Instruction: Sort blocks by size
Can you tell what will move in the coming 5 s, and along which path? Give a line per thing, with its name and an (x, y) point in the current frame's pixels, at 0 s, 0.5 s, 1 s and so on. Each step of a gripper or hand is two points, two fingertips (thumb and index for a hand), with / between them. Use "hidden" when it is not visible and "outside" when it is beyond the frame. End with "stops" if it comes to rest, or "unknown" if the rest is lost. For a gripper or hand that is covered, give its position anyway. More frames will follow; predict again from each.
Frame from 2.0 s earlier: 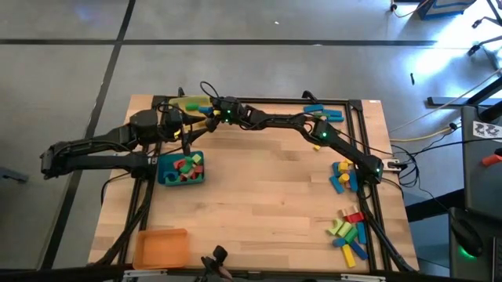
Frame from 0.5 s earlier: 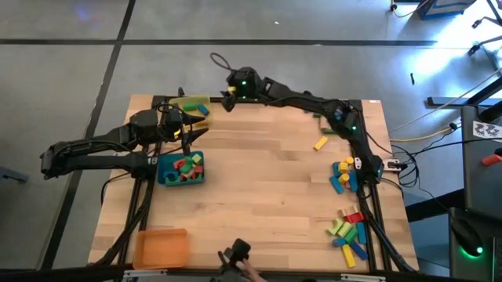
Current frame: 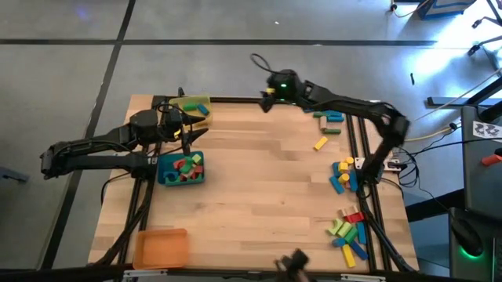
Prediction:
plain wooden cylinder block: (323, 123) (323, 123) hidden hidden hidden hidden hidden (255, 111) (230, 105) (206, 105) (199, 111)
robot's right gripper: (263, 92)/(271, 84) (307, 100)/(317, 95) (316, 115)/(327, 112) (318, 124)/(329, 122) (318, 127)/(326, 125) (316, 129)/(322, 127) (282, 125)/(287, 123) (253, 114)/(257, 110) (225, 110)/(229, 106) (203, 109)/(207, 105) (203, 112)/(207, 108)

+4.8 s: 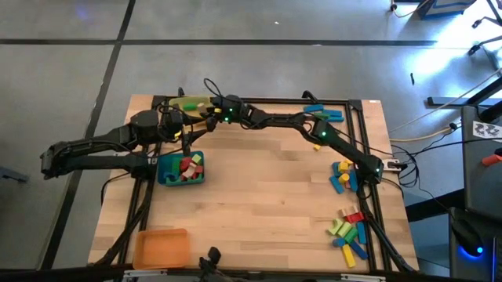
plain wooden cylinder block: (202, 109) (194, 114) stops
robot's left gripper: (206, 120)/(209, 130) (206, 120)/(209, 130) (206, 122)/(209, 131) (209, 132)/(211, 141) (215, 144)/(216, 154) (215, 150)/(216, 159) stops
robot's right gripper: (201, 113)/(204, 109) (203, 112)/(207, 108) (209, 107)/(213, 101) (254, 110)/(258, 102) (292, 130)/(297, 122) (326, 155)/(334, 151) (338, 175)/(347, 172) (341, 180)/(351, 176) (342, 179)/(352, 176) (343, 180)/(352, 177) (333, 183)/(342, 179)

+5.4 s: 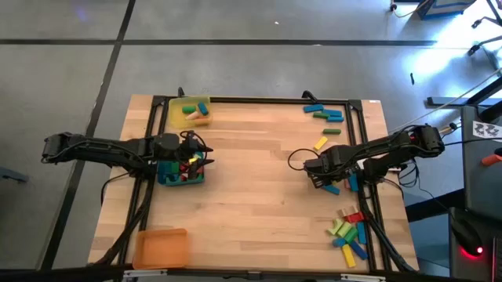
yellow cylinder block: hidden hidden (291, 157) (253, 136) (220, 118) (203, 108) (200, 110) (201, 114) stops
operator's hand: outside outside outside outside outside (213, 269)/(208, 276) (217, 270)/(212, 277) (224, 271)/(217, 278) outside outside outside
robot's left gripper: (213, 152)/(214, 161) (213, 152)/(214, 161) (214, 149)/(215, 158) (209, 137)/(209, 148) (204, 127)/(206, 137) (203, 123)/(206, 133) (203, 124)/(206, 134) (204, 125)/(206, 135) (207, 134)/(209, 143) (208, 141)/(211, 150) (209, 144)/(211, 154)
robot's right gripper: (330, 181)/(338, 178) (327, 180)/(333, 177) (288, 158)/(293, 154) (251, 139)/(255, 134) (219, 120)/(222, 115) (199, 108)/(202, 103) (201, 111)/(206, 105) (206, 111)/(211, 102) (240, 123)/(244, 112) (276, 161)/(281, 149) (302, 206)/(309, 195)

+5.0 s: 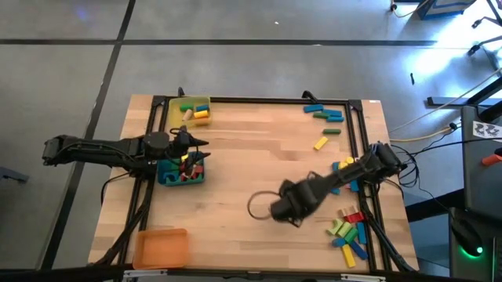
light green arch block: (335, 226) hidden hidden hidden hidden hidden (254, 183) (221, 171) (206, 170) (192, 168) (179, 167)
robot's left gripper: (209, 144)/(211, 154) (209, 144)/(211, 154) (209, 144)/(211, 153) (208, 146)/(210, 155) (208, 147)/(210, 155) (209, 146)/(211, 155) (209, 143)/(211, 152) (205, 133)/(206, 143) stops
robot's right gripper: (302, 206)/(309, 195) (310, 236)/(314, 223) (326, 235)/(330, 223) (334, 234)/(338, 223) (331, 229)/(332, 227) (292, 208)/(293, 206) (251, 189)/(251, 186) (216, 174)/(216, 172) (191, 169)/(191, 166) (181, 169)/(181, 165) (183, 171)/(184, 161)

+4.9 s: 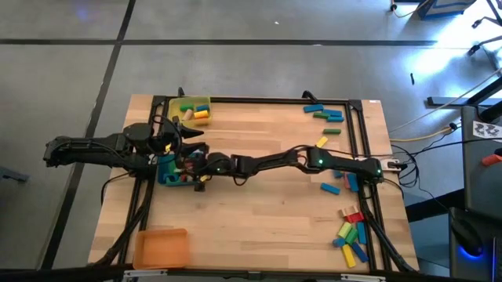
blue block: (337, 169) (337, 169) (337, 169) (337, 169) (337, 169) hidden hidden hidden hidden hidden (246, 158)
robot's left gripper: (204, 133)/(206, 143) (204, 134)/(205, 143) (205, 136)/(206, 146) (211, 146)/(213, 155) (210, 154)/(212, 162) (210, 155)/(212, 163) (210, 155)/(212, 163) (210, 155)/(212, 164) (210, 155)/(212, 164) (210, 155)/(212, 164) (211, 151)/(211, 160)
robot's right gripper: (182, 171)/(183, 162) (199, 176)/(199, 168) (250, 172)/(251, 166) (306, 164)/(310, 158) (322, 174)/(327, 170) (326, 177)/(336, 172) (332, 173)/(342, 169) (327, 174)/(336, 170) (327, 173)/(328, 172) (285, 168)/(286, 167) (245, 162)/(245, 160)

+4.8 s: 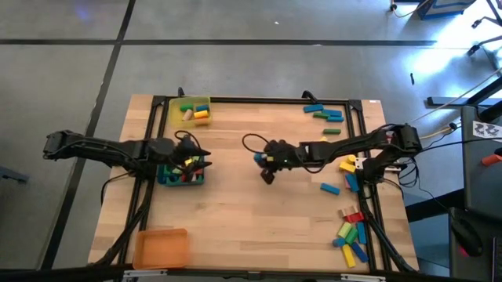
blue block: (258, 158) (228, 157) (214, 159) (199, 160) (198, 165) (197, 170) stops
robot's left gripper: (211, 155)/(212, 163) (208, 144)/(208, 153) (204, 141)/(203, 150) (204, 141)/(204, 150) (204, 141)/(204, 151) (204, 142)/(204, 152) (207, 145)/(207, 154) (211, 154)/(212, 163) stops
robot's right gripper: (258, 163)/(259, 161) (227, 162)/(228, 160) (196, 167)/(197, 165) (195, 175)/(196, 169) (210, 178)/(211, 166) (254, 170)/(256, 160) (295, 169)/(300, 161) (325, 173)/(331, 166) (333, 172)/(344, 163) (335, 173)/(346, 165) (338, 174)/(348, 164)

